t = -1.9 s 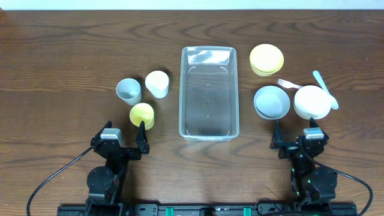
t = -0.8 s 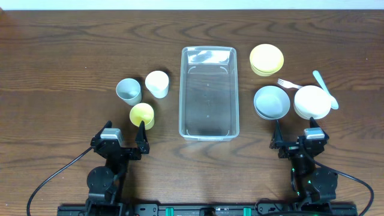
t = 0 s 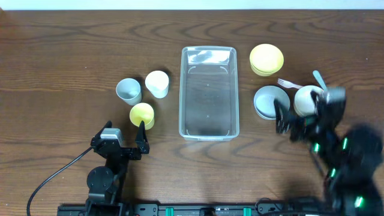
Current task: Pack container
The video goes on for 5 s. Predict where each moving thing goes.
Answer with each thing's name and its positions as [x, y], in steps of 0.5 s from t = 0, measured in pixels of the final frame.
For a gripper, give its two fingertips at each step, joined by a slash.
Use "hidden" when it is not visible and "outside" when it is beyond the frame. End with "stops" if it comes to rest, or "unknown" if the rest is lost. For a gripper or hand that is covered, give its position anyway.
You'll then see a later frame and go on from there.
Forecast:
yellow bowl: [266, 60] [266, 60] [266, 60] [266, 60] [266, 60] [266, 61] [267, 64] [273, 62] [269, 44] [227, 41] [201, 63]
robot's right gripper: [275, 93]/[309, 88] [259, 58]/[285, 59] [276, 73]/[300, 85] [274, 64]/[295, 74] [264, 57]/[283, 63] [271, 67]/[285, 73] [275, 73]/[280, 75] [286, 75]/[286, 75] [288, 42]/[288, 42] [225, 46]/[225, 46] [215, 64]/[215, 64]

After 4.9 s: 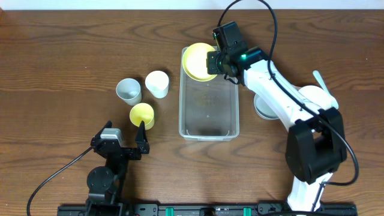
yellow bowl: [200, 62] [202, 66] [203, 68] [200, 72] [198, 77] stops
robot's right gripper: [215, 62]/[215, 62] [217, 66]/[217, 66] [218, 68]/[218, 68] [217, 68]/[218, 68] [213, 76]/[213, 76] [207, 76]/[217, 76] [211, 65]/[225, 65] [296, 79]/[312, 87] [325, 111]/[334, 123] [314, 115]/[321, 125] [311, 119]/[316, 127]

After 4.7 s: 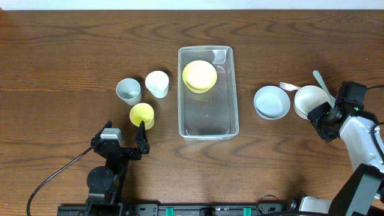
white bowl: [312, 103] [310, 103] [308, 104] [272, 88] [227, 68] [206, 63] [200, 70] [200, 75] stops
robot's right gripper: [312, 118]/[318, 127] [312, 122]/[314, 124] [314, 121]/[314, 121] [319, 65]/[319, 65] [229, 56]/[229, 56] [218, 65]/[218, 65] [211, 68]/[215, 69] [200, 70]/[216, 70] [225, 65]/[255, 69] [273, 90]/[298, 103] [270, 112]/[280, 119]

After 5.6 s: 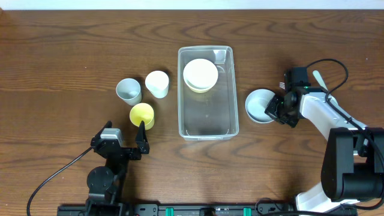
grey-blue bowl: [263, 106] [264, 88] [254, 56] [213, 54] [200, 61] [198, 66] [199, 72] stops
robot's right gripper: [273, 117]/[273, 117] [277, 99]/[277, 99] [263, 49]/[263, 49] [214, 53]/[214, 53] [213, 64]/[213, 64] [205, 66]/[215, 67] [215, 63]/[231, 66] [284, 74]/[299, 85] [293, 90]/[300, 105] [298, 82]/[301, 98] [299, 84]/[301, 100]

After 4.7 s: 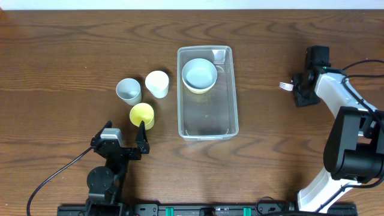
pale pink plastic fork: [302, 89] [301, 90] [298, 89] [293, 87] [288, 85] [272, 67] [245, 56] [225, 71] [220, 82] [217, 88] [217, 88]
robot's right gripper: [298, 85]/[301, 101] [300, 86]/[302, 97] [299, 90]/[300, 95] [295, 89]/[296, 89] [288, 86]/[288, 86] [279, 53]/[279, 53] [230, 61]/[230, 61] [225, 73]/[225, 73] [221, 73]/[231, 75] [225, 70]/[233, 71] [307, 66]/[321, 74]

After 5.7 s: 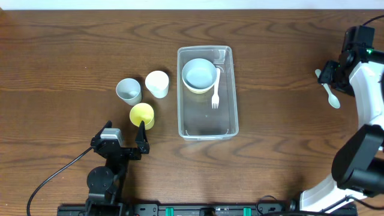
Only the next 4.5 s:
mint plastic spoon: [328, 89] [328, 89] [326, 87] [322, 80] [324, 79] [325, 78] [323, 76] stops
robot's right gripper: [326, 81]/[347, 89] [326, 95]/[344, 103] [320, 89]/[339, 95] [319, 90]/[331, 94] [321, 90]/[329, 93] [321, 89]/[328, 92] [317, 84]/[330, 89] [320, 75]/[333, 80] [323, 75]/[328, 77] [322, 76]/[324, 76]

